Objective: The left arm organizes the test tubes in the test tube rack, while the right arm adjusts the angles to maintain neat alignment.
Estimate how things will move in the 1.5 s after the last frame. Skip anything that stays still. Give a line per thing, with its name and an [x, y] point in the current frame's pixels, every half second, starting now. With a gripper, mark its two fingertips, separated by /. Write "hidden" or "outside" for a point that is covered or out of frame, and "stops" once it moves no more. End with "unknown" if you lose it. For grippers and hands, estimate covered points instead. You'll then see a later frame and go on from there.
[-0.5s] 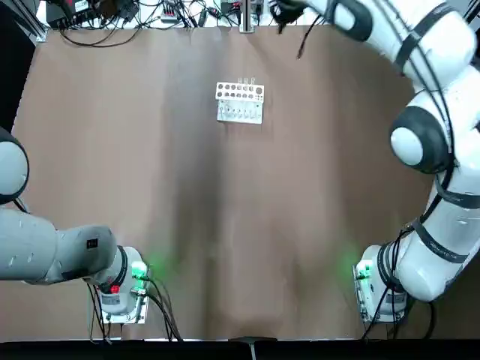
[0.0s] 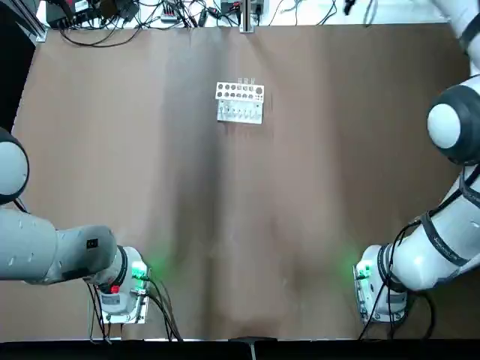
right gripper: [346, 13]/[348, 13] [381, 16]/[383, 16] [385, 28]/[395, 27] [383, 24]/[406, 23]

